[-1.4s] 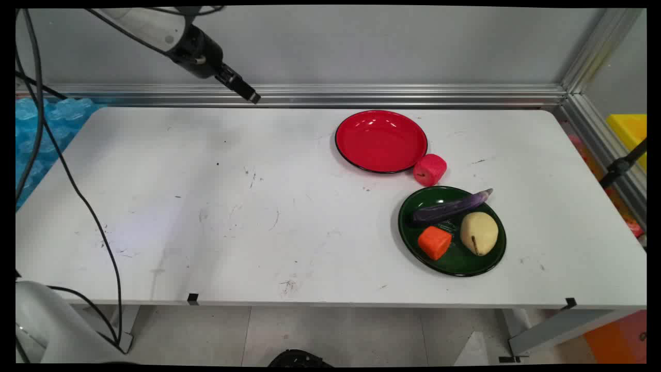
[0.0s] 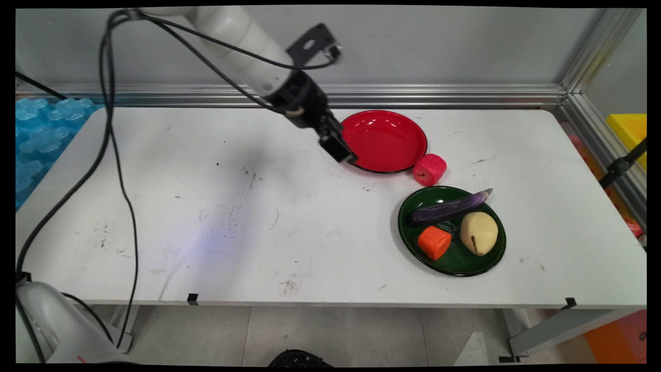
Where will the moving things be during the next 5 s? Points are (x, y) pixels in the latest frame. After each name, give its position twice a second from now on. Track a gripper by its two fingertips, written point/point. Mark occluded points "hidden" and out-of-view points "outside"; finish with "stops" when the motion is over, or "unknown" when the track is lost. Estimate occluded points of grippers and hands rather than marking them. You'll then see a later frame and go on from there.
purple eggplant: (451, 208) (451, 208) (451, 208) (451, 208) (451, 208) (447, 197) (443, 187) (436, 176) (386, 168) (353, 177) (342, 186)
robot gripper: (344, 161)/(356, 158) (385, 181)/(396, 178) (422, 199)/(431, 194) (447, 218)/(447, 205) (454, 227)/(446, 206) (447, 213)/(443, 195) (440, 199)/(440, 184) (429, 185)/(433, 173) (374, 177)/(379, 164) (338, 185)/(346, 174) (326, 193)/(335, 182)

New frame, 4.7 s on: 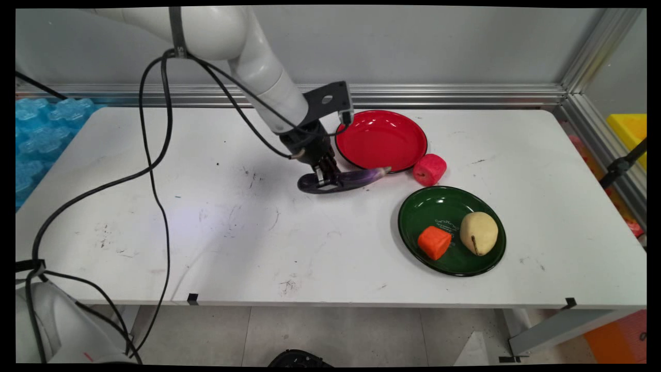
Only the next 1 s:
purple eggplant: (343, 181) (341, 188) (340, 195)

